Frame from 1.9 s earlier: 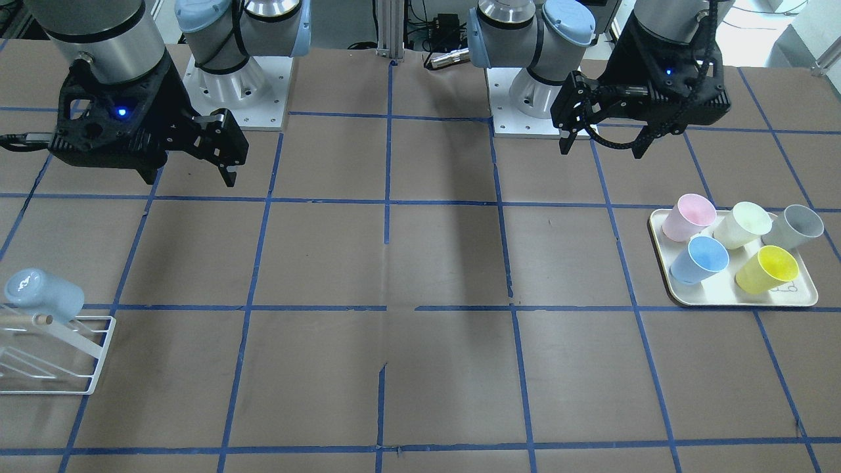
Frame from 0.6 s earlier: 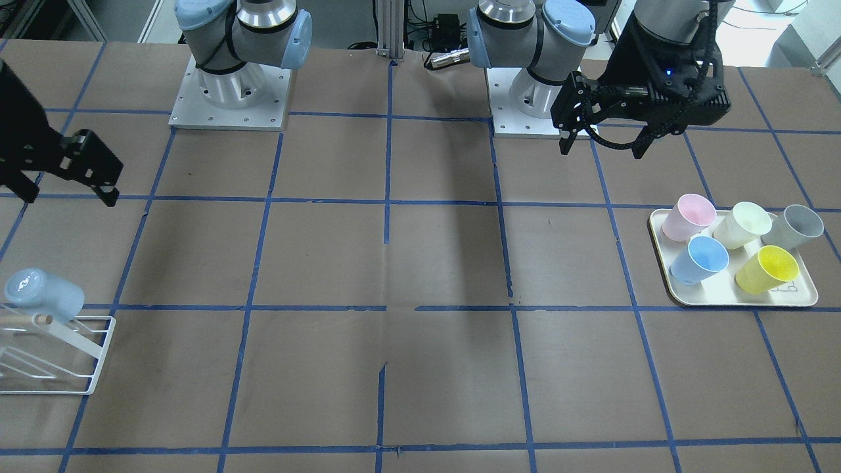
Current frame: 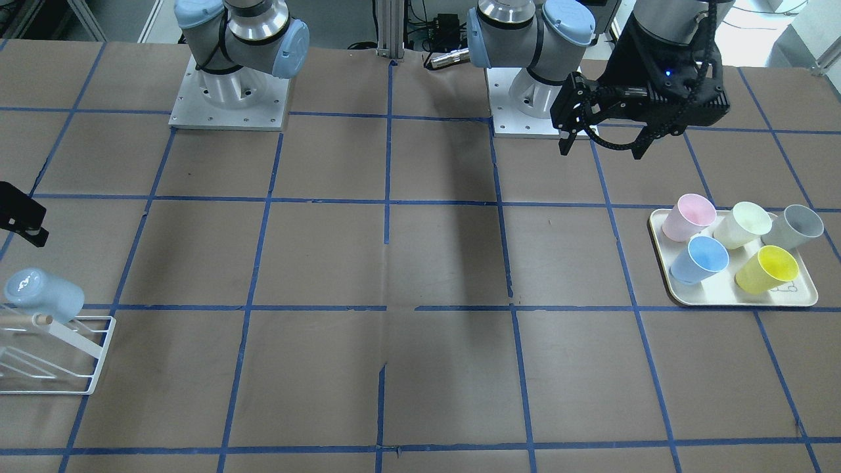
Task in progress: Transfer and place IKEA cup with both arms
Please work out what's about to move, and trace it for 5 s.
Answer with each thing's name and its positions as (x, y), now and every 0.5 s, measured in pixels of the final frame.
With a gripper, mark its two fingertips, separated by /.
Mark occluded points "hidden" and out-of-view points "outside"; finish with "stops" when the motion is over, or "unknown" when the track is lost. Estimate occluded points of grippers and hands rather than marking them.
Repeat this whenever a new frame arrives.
light blue cup: (43, 293) (43, 293) (43, 293) (43, 293) (44, 294) (46, 295) (47, 297) (42, 292) (37, 288) (32, 283) (97, 237)
robot's right gripper: (44, 239)/outside (41, 269)/outside (59, 276)/outside (69, 281)/(11, 284) (73, 289)/(17, 292) (68, 290)/(21, 293) (65, 290)/(16, 292) (66, 291)/(22, 294) (62, 291)/(21, 294) (45, 272)/(1, 275) (42, 213)/outside

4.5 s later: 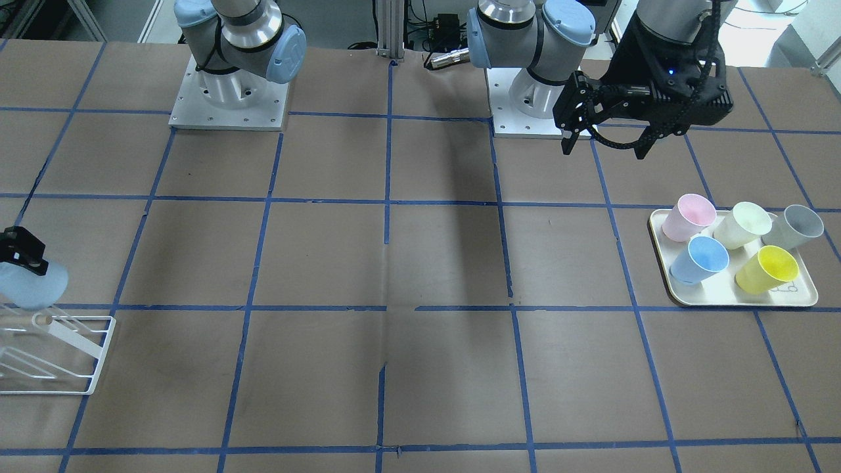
light blue cup: (32, 282) (102, 233) (173, 183) (244, 134) (330, 80) (373, 49) (388, 33) (396, 26) (399, 24) stops
robot's left gripper: (634, 155)/(568, 151) (635, 155)/(569, 151) (626, 157)/(562, 150) (597, 166)/(547, 147) (534, 173)/(505, 138) (488, 146)/(482, 94) (452, 126)/(456, 67) (423, 101)/(430, 36) (406, 85)/(411, 22) (402, 74)/(408, 18) (402, 65)/(411, 11)
robot's right gripper: (43, 268)/outside (45, 209)/outside (139, 166)/(107, 181) (249, 108)/(230, 135) (334, 46)/(326, 85) (378, 8)/(369, 53) outside/(376, 40) outside/(380, 40) outside/(384, 37) stops

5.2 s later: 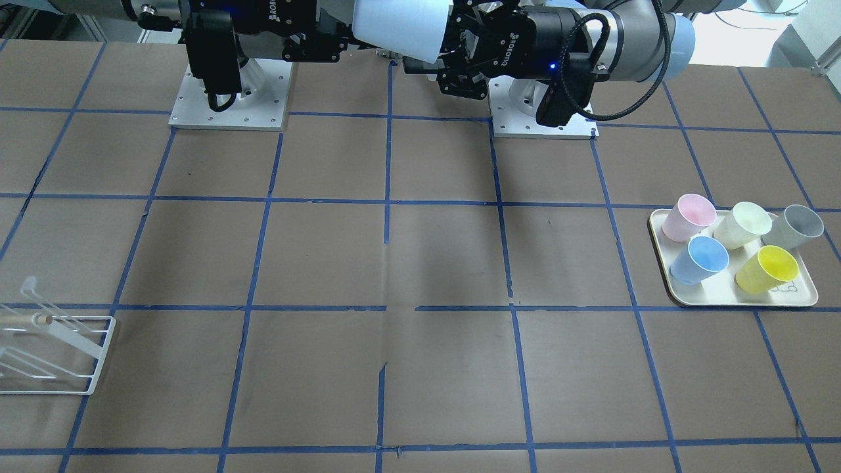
light blue cup: (402, 21) (400, 20) (399, 19) (410, 34) (433, 64) (456, 93) (533, 127) (625, 162) (695, 182) (762, 201) (828, 219)
robot's left gripper: (402, 63)/(410, 13) (403, 55)/(408, 19) (405, 47)/(408, 29) (407, 39)/(407, 36) (411, 44)/(412, 41) (460, 107)/(459, 105) (541, 164)/(540, 163) (638, 174)/(636, 174) (732, 170)/(730, 169) (813, 182)/(810, 182) outside
robot's right gripper: outside/(385, 34) outside/(385, 34) outside/(384, 35) outside/(372, 39) outside/(328, 58) (284, 50)/(259, 102) (214, 122)/(161, 138) (172, 146)/(103, 144) (197, 183)/(128, 179) (218, 188)/(149, 185) (220, 190)/(150, 188)

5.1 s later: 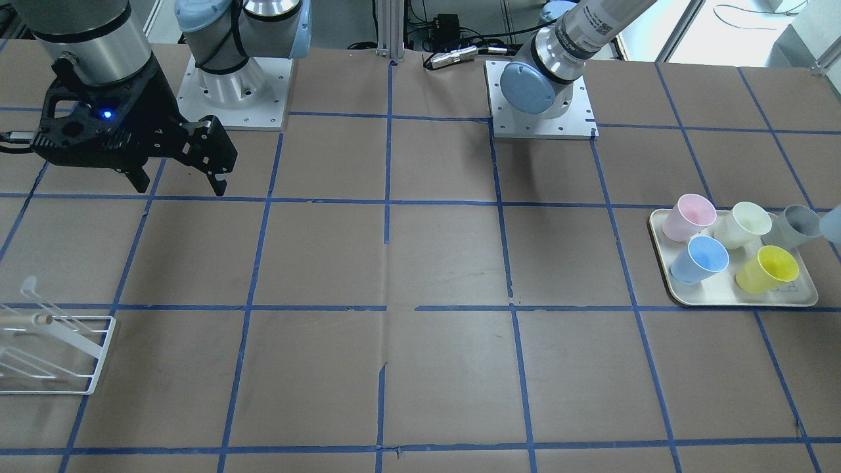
light blue cup: (840, 222) (836, 252) (828, 265) (819, 269) stops
robot's left gripper: outside outside outside (839, 278)/(837, 278) (828, 280)/(825, 278) (838, 282)/(815, 270) outside/(816, 267) outside/(835, 253) outside (827, 231)/(775, 221) (711, 189)/(652, 187)

